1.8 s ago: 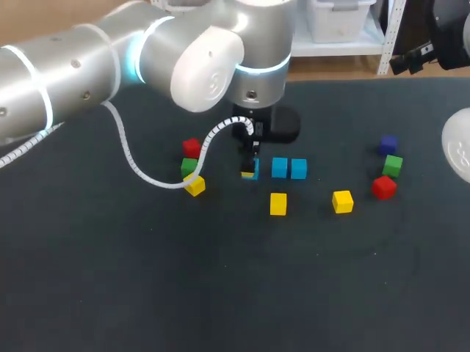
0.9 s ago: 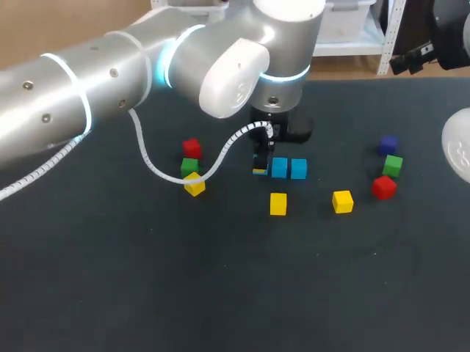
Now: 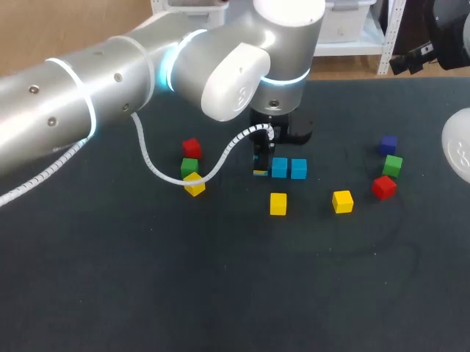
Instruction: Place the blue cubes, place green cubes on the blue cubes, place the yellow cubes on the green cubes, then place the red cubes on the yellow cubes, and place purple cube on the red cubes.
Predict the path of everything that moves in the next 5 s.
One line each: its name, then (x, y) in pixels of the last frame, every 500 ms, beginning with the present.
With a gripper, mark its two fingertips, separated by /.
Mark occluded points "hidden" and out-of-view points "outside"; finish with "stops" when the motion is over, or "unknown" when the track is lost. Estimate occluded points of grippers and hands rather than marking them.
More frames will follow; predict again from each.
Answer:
robot's left gripper: (260, 159)/(259, 170) (260, 157)/(259, 174) (256, 146)/(256, 178) (255, 151)/(255, 174) (254, 156)/(254, 169) (255, 153)/(254, 169) (257, 153)/(256, 169) (256, 156)/(255, 167) (253, 156)/(252, 167) (254, 159)/(253, 169) (256, 160)/(255, 171)

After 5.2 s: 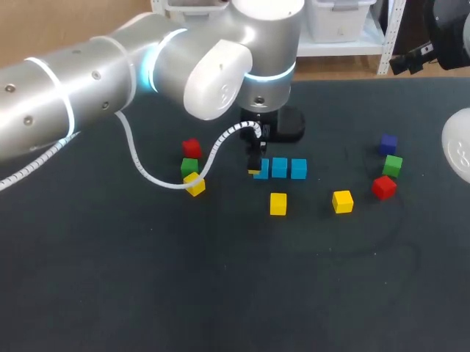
robot's left gripper: (256, 160)/(255, 170) (256, 159)/(255, 171) (256, 158)/(256, 172) (253, 145)/(253, 177) (228, 123)/(234, 155) (194, 115)/(210, 147) (174, 122)/(202, 147) (168, 139)/(205, 153) (168, 151)/(207, 159) (164, 161)/(204, 166) (176, 167)/(195, 170)

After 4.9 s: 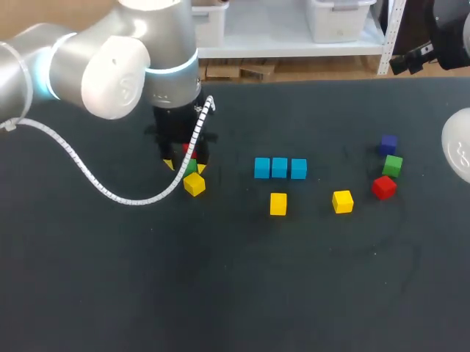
green cube: (189, 169) (195, 159) (195, 134) (206, 124) (226, 130) (247, 137) (257, 143) (262, 149) (266, 155) (267, 159) (267, 159)
robot's left gripper: (173, 166)/(198, 170) (181, 163)/(194, 166) (183, 127)/(194, 133) (198, 103)/(204, 112) (226, 120)/(227, 132) (249, 125)/(248, 136) (258, 134)/(256, 144) (263, 142)/(263, 152) (263, 146)/(262, 156) (265, 150)/(264, 161) (265, 149)/(264, 160)

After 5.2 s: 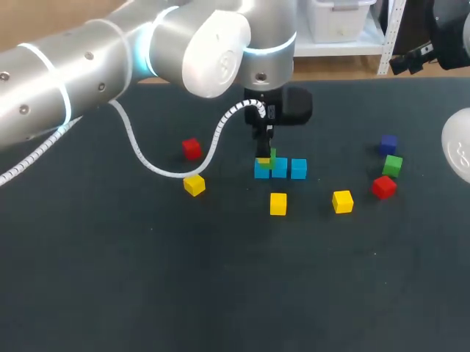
robot's left gripper: (266, 149)/(265, 159) (265, 149)/(264, 159) (264, 148)/(264, 159) (264, 142)/(266, 164) (248, 107)/(256, 134) (211, 73)/(224, 97) (167, 46)/(190, 67) (115, 45)/(149, 63) (106, 46)/(142, 60) (111, 46)/(148, 60) (112, 45)/(148, 59)

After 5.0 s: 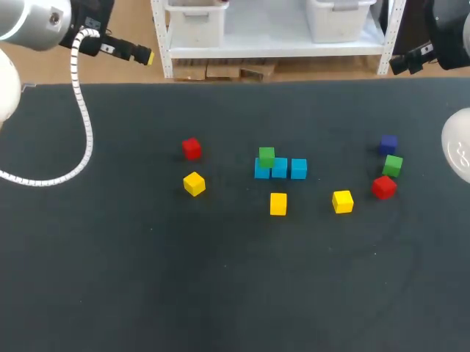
green cube: (392, 166) (392, 166) (392, 166) (392, 166) (392, 166) (392, 166) (392, 166) (384, 161) (367, 150) (350, 138) (328, 135)
robot's right gripper: (394, 66)/(433, 47) (379, 95)/(413, 72) (387, 122)/(412, 94) (391, 155)/(410, 125) (394, 168)/(412, 139) (390, 173)/(408, 145) (391, 170)/(399, 157) (393, 167)/(398, 158) (382, 140)/(386, 129) (355, 138)/(356, 126) (331, 137)/(330, 125)

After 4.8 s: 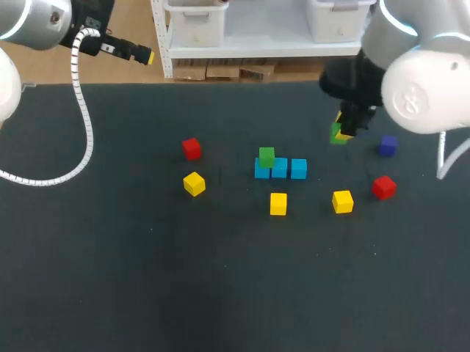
green cube: (339, 133) (312, 137) (299, 147) (297, 150) (294, 154) (292, 157) stops
robot's right gripper: (342, 137)/(341, 125) (315, 140)/(313, 129) (302, 149)/(300, 138) (298, 156)/(296, 145) (295, 159)/(294, 148) (294, 160)/(293, 149) (293, 160)/(292, 149) (294, 160)/(293, 149) (295, 161)/(294, 151) (294, 161)/(293, 151) (295, 163)/(293, 145)

